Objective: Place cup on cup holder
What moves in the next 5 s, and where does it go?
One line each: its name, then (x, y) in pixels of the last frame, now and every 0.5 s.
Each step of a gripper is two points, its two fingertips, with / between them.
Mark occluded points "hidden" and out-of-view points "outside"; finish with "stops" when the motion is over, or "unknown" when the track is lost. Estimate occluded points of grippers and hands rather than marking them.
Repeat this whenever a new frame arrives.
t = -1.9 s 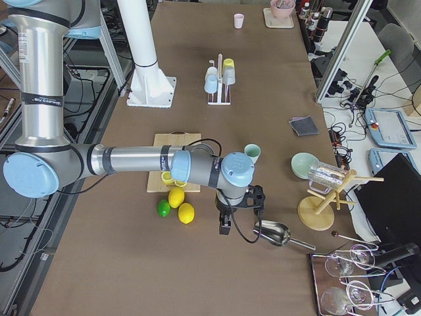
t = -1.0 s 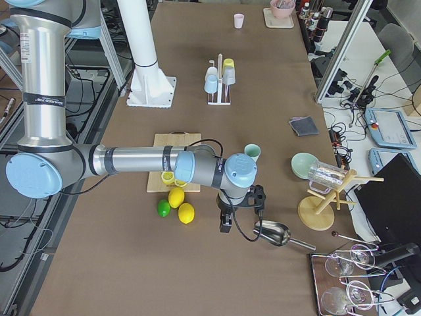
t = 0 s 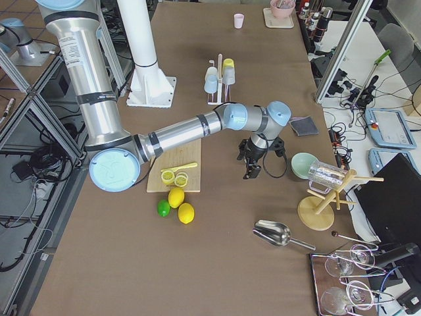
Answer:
robot's left gripper: outside (237, 2)/(235, 7) (239, 9)/(235, 16) (243, 10)/(237, 19) (249, 7)/(240, 16) (253, 13)/(242, 17) (250, 20)/(239, 20) (248, 22)/(238, 18) (247, 21)/(237, 18) (245, 19)/(235, 17) (243, 19)/(232, 18)
robot's right gripper: (239, 161)/(245, 178) (243, 145)/(250, 160) (253, 136)/(260, 149) (249, 140)/(259, 153) (254, 139)/(265, 151) (256, 139)/(268, 151) (253, 141)/(265, 153) (251, 145)/(263, 155) (248, 146)/(261, 156) (245, 146)/(259, 156) (244, 148)/(257, 158)

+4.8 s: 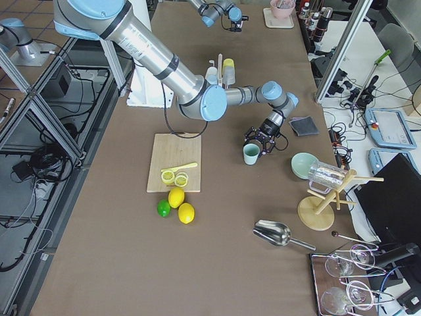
mint green cup: (251, 154) (252, 154) (252, 155) (254, 153) (256, 152) (258, 145) (260, 127) (262, 117) hidden hidden hidden
pink cup: (239, 21) (239, 21) (239, 21) (238, 21) (238, 20) (237, 19) (236, 18) (236, 18) hidden hidden (254, 8)
robot's left gripper: (244, 19)/(233, 18) (242, 21)/(231, 20) (241, 23)/(230, 21) (240, 23)/(230, 21) (241, 22)/(230, 21) (239, 21)/(229, 20) (239, 20)/(229, 19) (239, 18)/(230, 18) (240, 17)/(232, 17) (246, 13)/(238, 13) (257, 7)/(248, 8)
robot's right gripper: (244, 147)/(257, 157) (244, 148)/(258, 158) (243, 149)/(258, 159) (243, 151)/(257, 160) (245, 152)/(256, 159) (253, 144)/(264, 150) (257, 121)/(267, 128) (258, 108)/(268, 115) (263, 94)/(274, 101) (264, 85)/(275, 90) (257, 84)/(268, 89)

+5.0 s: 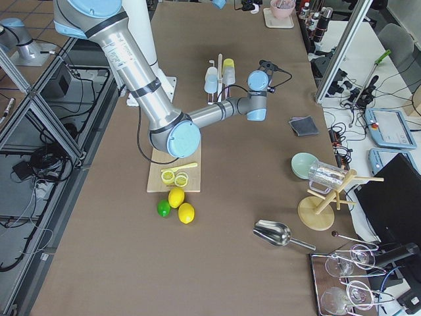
mint green cup: hidden hidden hidden (245, 66) (242, 67) (238, 69) (236, 70) hidden hidden hidden (231, 88)
pink cup: (254, 8) (259, 7) (259, 8) (259, 11) (255, 11) (252, 12) (248, 13) (239, 14) (231, 15) (222, 22) (214, 34)
robot's left gripper: (258, 7)/(249, 8) (265, 5)/(256, 7) (264, 12)/(255, 15) (264, 12)/(255, 15) (261, 14)/(252, 19) (258, 17)/(249, 22) (255, 17)/(245, 22) (246, 18)/(236, 22) (237, 17)/(226, 20) (227, 22)/(216, 23) (219, 36)/(207, 37)
robot's right gripper: (257, 84)/(267, 89) (251, 77)/(263, 81) (247, 66)/(258, 70) (239, 68)/(250, 71) (236, 68)/(247, 71) (231, 69)/(241, 72) (230, 72)/(241, 74) (229, 73)/(240, 76) (228, 74)/(243, 78) (235, 77)/(250, 81) (248, 95)/(264, 100)

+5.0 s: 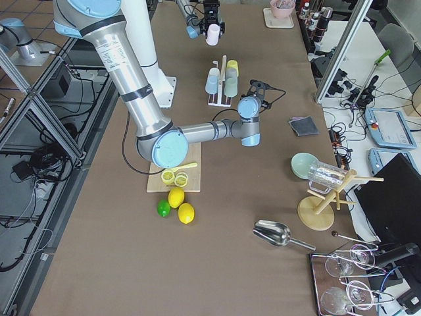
pink cup: (213, 35) (219, 46) (218, 50) (217, 53) (215, 55) (214, 56) (213, 60) (214, 68) stops
robot's left gripper: (219, 38)/(207, 38) (225, 50)/(213, 52) (223, 53)/(211, 56) (223, 55)/(211, 59) (221, 56)/(210, 60) (220, 58)/(209, 62) (219, 60)/(208, 64) (221, 59)/(207, 63) (222, 58)/(207, 63) (229, 52)/(214, 57) (243, 46)/(229, 52)
robot's right gripper: (249, 97)/(265, 102) (266, 117)/(280, 126) (269, 125)/(280, 139) (253, 140)/(259, 156) (238, 168)/(240, 188) (228, 199)/(229, 221) (219, 216)/(221, 240) (215, 222)/(216, 246) (215, 224)/(215, 249) stops

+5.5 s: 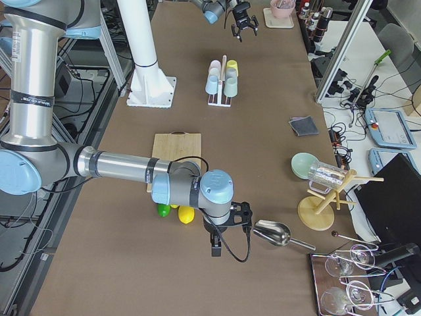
robot's left gripper: (256, 37)/(242, 43) (258, 35)/(247, 42) (260, 31)/(251, 39) (257, 23)/(252, 30) (245, 6)/(244, 11) outside/(235, 2) outside stops
robot's right gripper: (216, 226)/(216, 251) (216, 226)/(216, 251) (217, 226)/(218, 251) (221, 220)/(223, 245) (222, 216)/(222, 241) stops

